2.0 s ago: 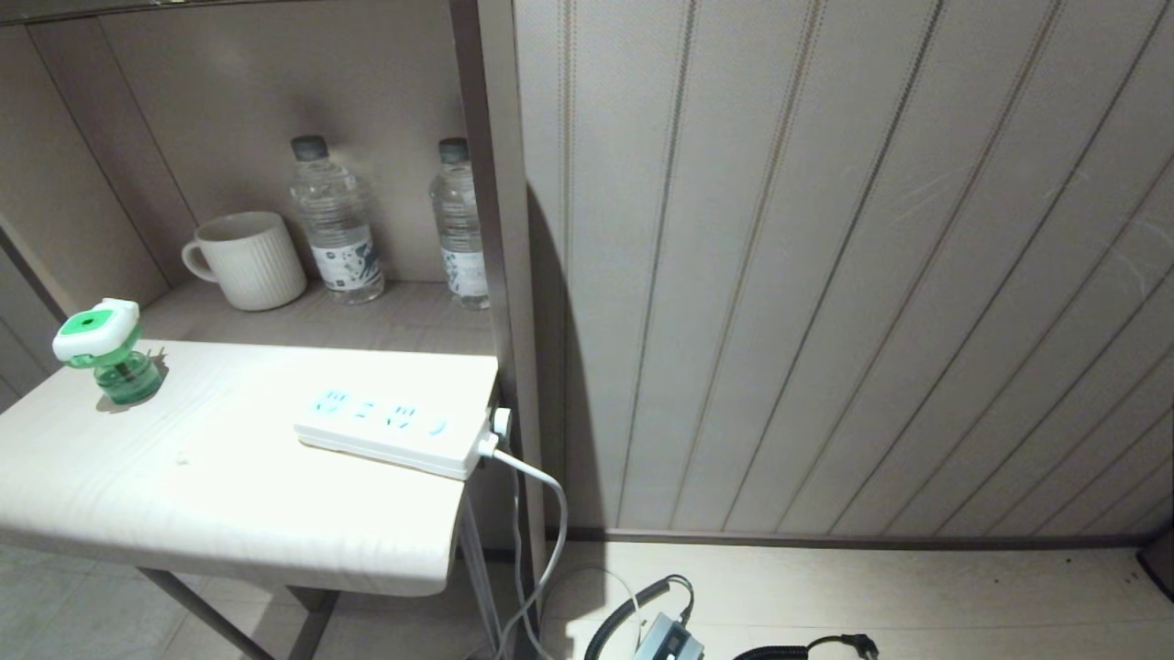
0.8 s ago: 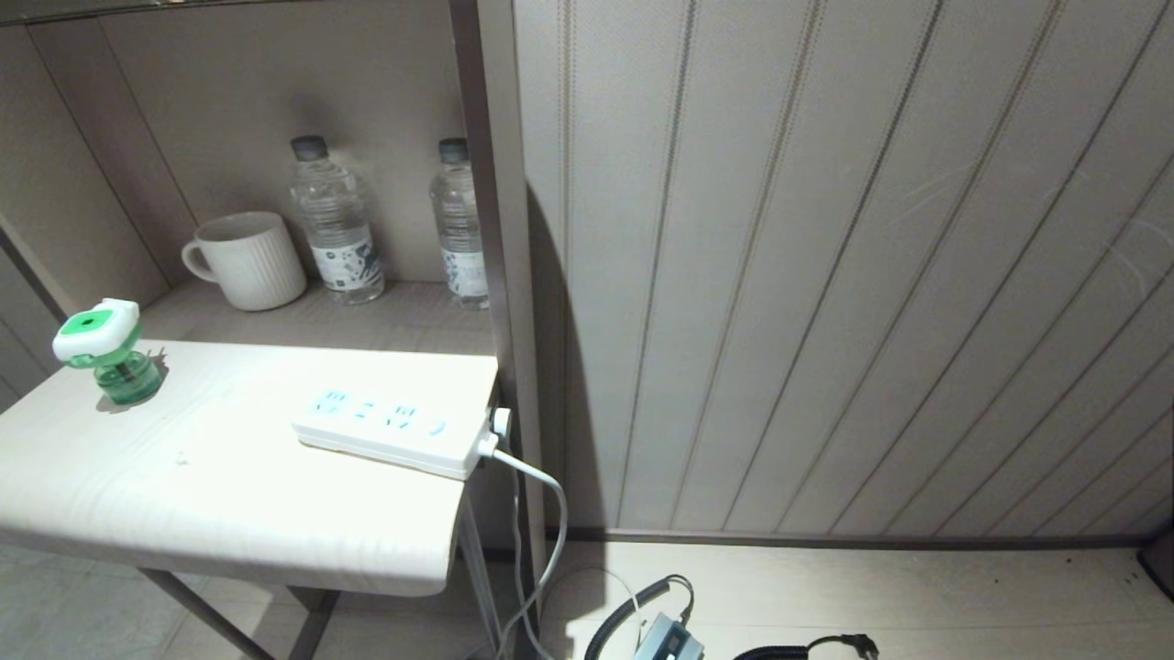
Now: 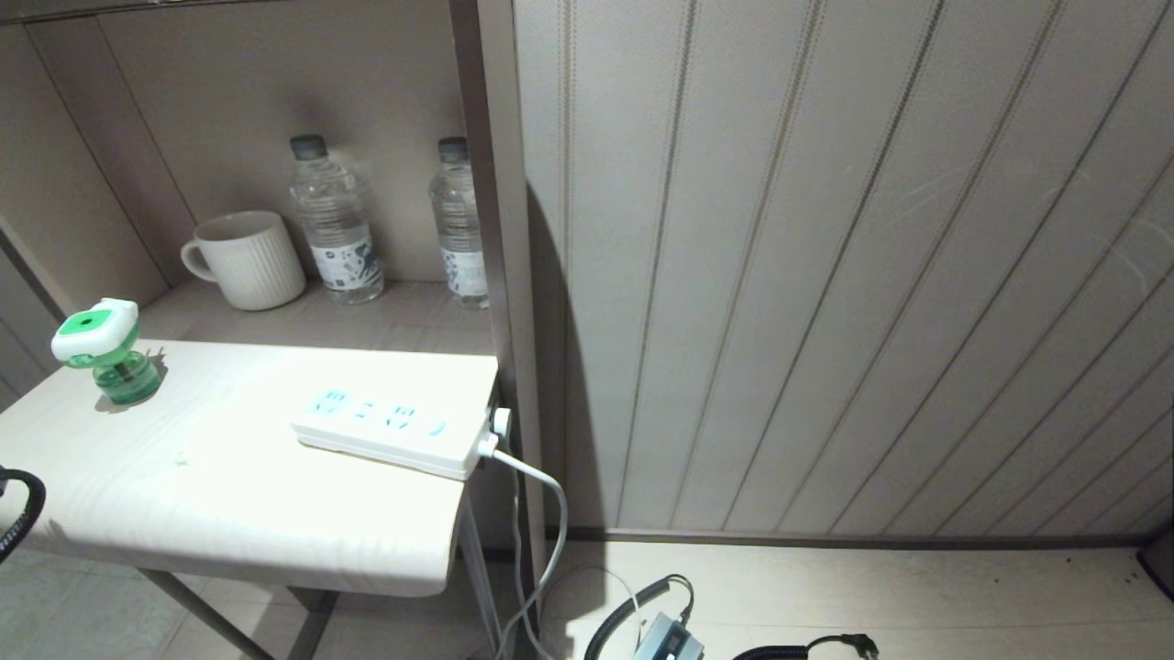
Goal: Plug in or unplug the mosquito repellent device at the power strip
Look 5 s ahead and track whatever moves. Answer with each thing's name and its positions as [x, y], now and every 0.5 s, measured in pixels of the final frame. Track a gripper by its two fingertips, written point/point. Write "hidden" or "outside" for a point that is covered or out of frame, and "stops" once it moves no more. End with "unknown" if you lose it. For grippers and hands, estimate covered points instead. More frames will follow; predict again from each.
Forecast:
green and white mosquito repellent device: [108, 352] [108, 352] [108, 352] [108, 352] [108, 352] [108, 352] [108, 352] [111, 350] [105, 338] [81, 311] [49, 280]
black robot gripper: outside outside [67, 386]/[3, 376] [119, 353]/[14, 348] [144, 329]/[37, 329] [166, 310]/[54, 312] [168, 303]/[58, 307] [148, 306]/[82, 305] [137, 294]/[80, 292] [118, 263]/[60, 260] [99, 220]/[49, 216]

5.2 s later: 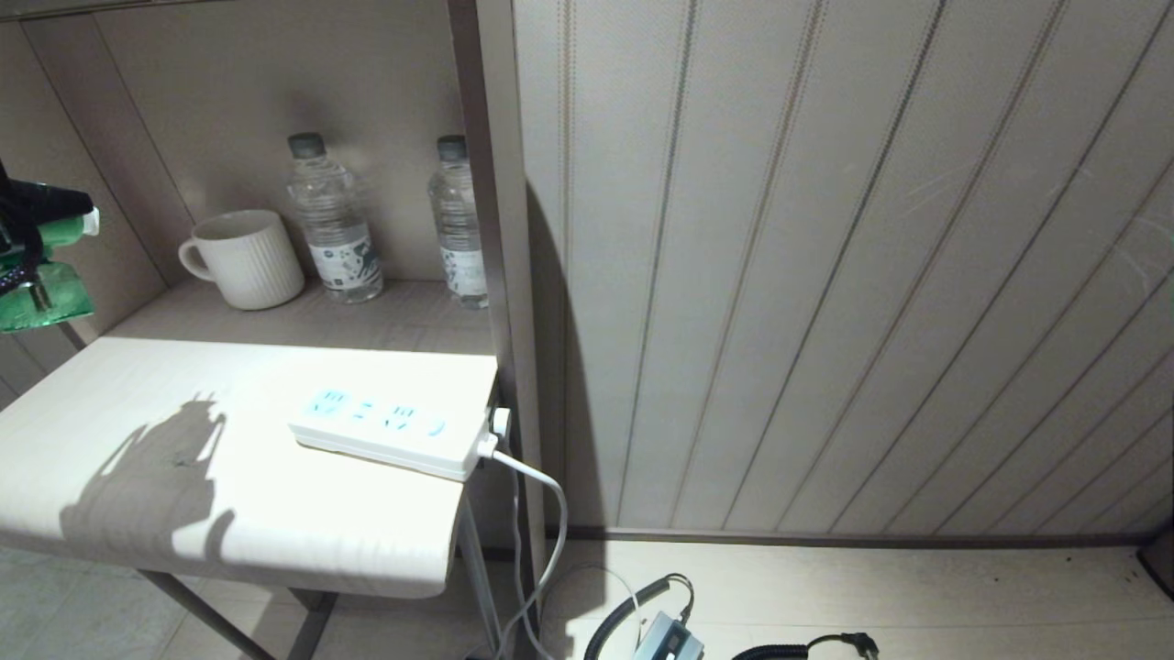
green and white mosquito repellent device: [37, 268] [113, 312] [188, 354] [265, 347] [283, 355] [285, 368] [288, 381] [273, 390] [261, 383] [246, 372] [220, 352]
black robot gripper: [92, 203]/[44, 198] [178, 258]/[138, 244] [262, 312]/[231, 291] [327, 312]/[296, 291] [342, 322]/[311, 301] [345, 337]/[315, 314] [348, 352]/[319, 328] [338, 362]/[309, 338] [330, 351]/[302, 328] [319, 337]/[294, 315] [299, 317]/[279, 297]

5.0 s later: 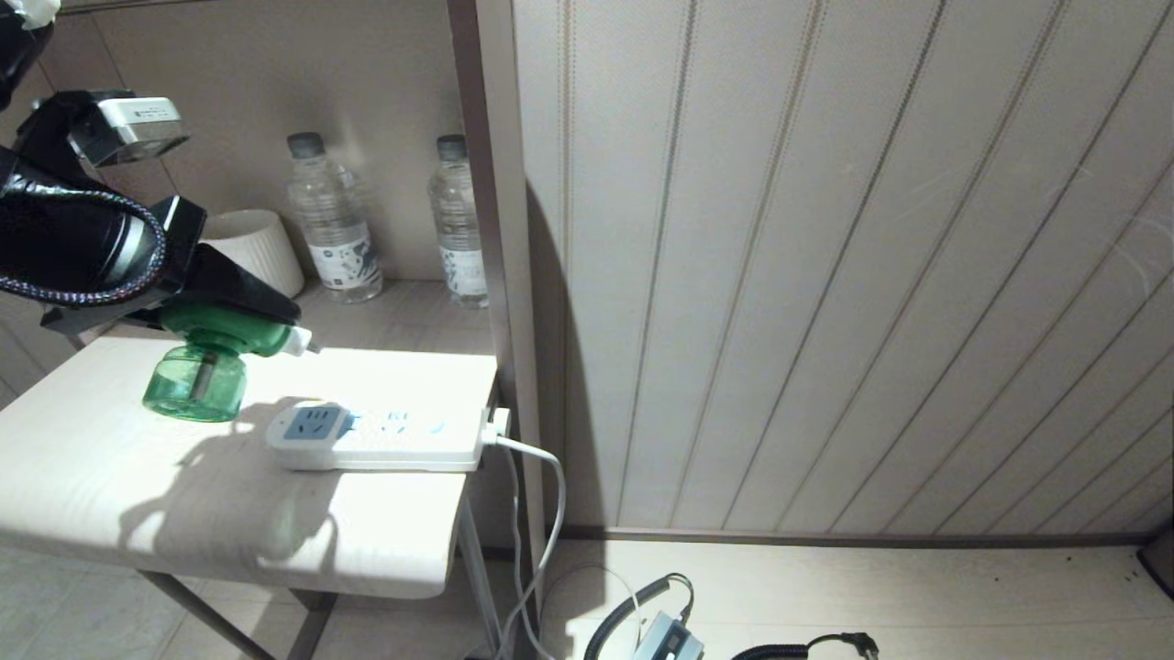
green and white mosquito repellent device: [220, 352] [206, 374] [186, 405] [186, 447] [202, 485] [194, 519] [232, 515] [336, 459] [259, 436] [292, 450] [316, 459]
white power strip: [376, 436] [377, 438] [387, 461] [401, 495] [405, 504] stops
black robot gripper: [299, 317]/[279, 297] [294, 342]/[277, 320] [281, 382]/[268, 356] [276, 443]/[267, 412] [282, 498]/[276, 459] [271, 542]/[263, 492] [302, 547]/[293, 493] [391, 499]/[381, 449] [314, 484]/[319, 416] [329, 500]/[341, 441] [344, 509]/[359, 457]

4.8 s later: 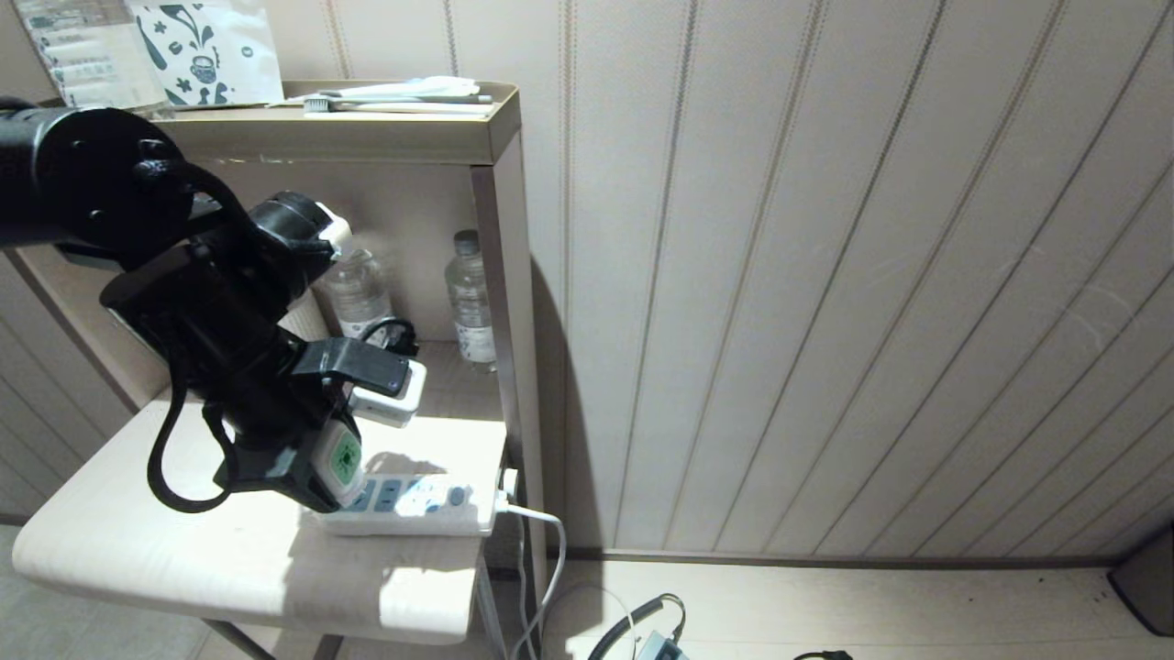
green and white mosquito repellent device: [312, 458] [323, 459] [334, 460] [345, 460] [341, 455] [337, 452] [337, 451] [340, 452] stops
black robot gripper: [338, 510]/[354, 457] [353, 509]/[366, 457] [368, 508]/[378, 458] [381, 507]/[389, 458] [378, 500]/[387, 453] [374, 495]/[383, 449] [374, 494]/[383, 448] [378, 494]/[386, 448] [381, 495]/[388, 449] stops

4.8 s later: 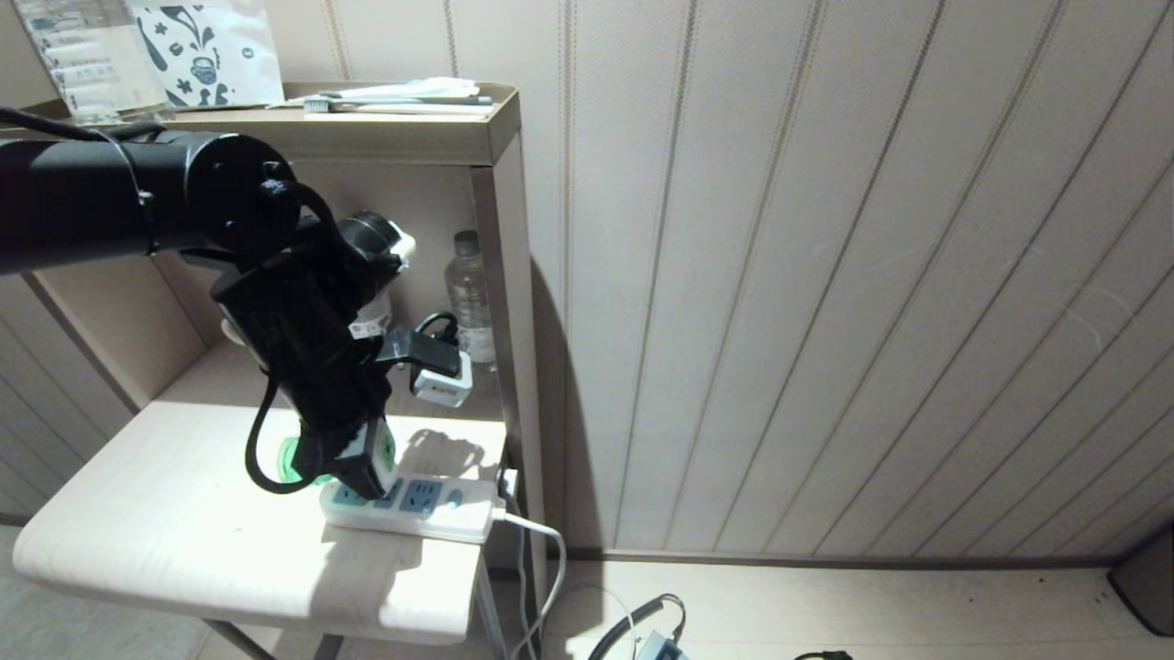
green and white mosquito repellent device: [341, 458] [348, 464] [350, 473] [350, 481] [349, 481] [353, 476] [354, 477] [354, 478] [353, 477] [360, 467] [363, 461]
black robot gripper: [380, 500]/[389, 455] [387, 509]/[396, 462] [387, 520]/[397, 471] [387, 531]/[399, 476] [389, 541]/[405, 463] [397, 531]/[411, 451] [383, 528]/[399, 443] [377, 529]/[394, 441] [379, 526]/[397, 438] [373, 500]/[383, 408] [337, 442]/[334, 352]

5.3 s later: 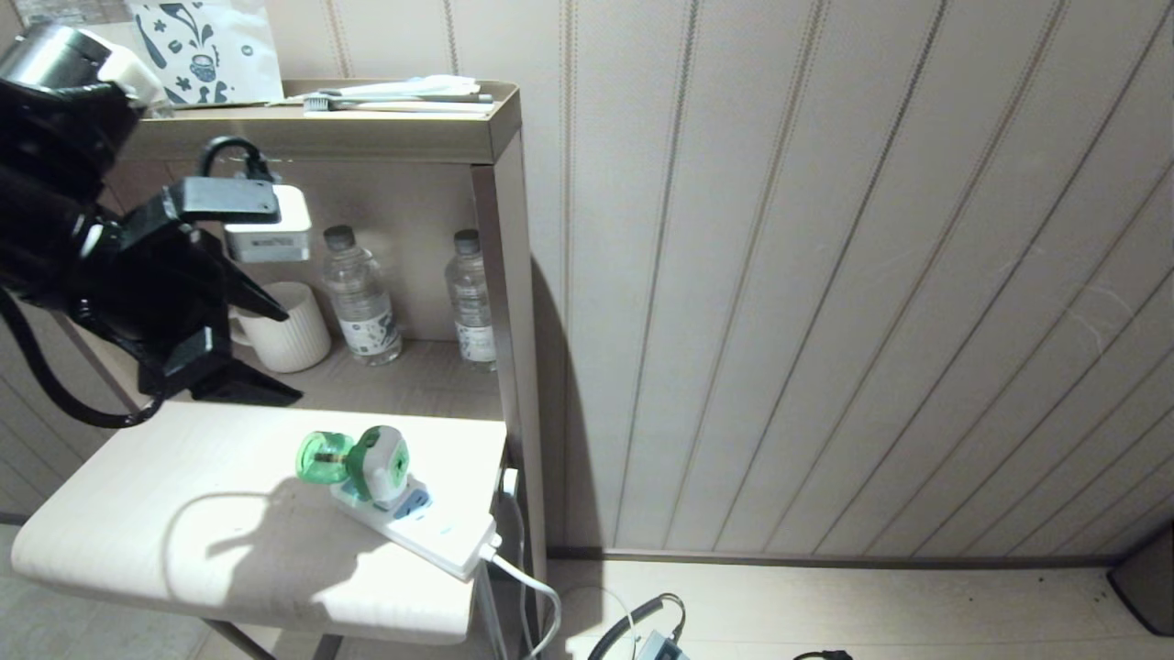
black robot gripper: [301, 396]/[288, 315] [175, 391]/[107, 346] [119, 508]/[39, 482] [44, 526]/[0, 504] outside outside outside outside outside outside [147, 367]/[147, 356]

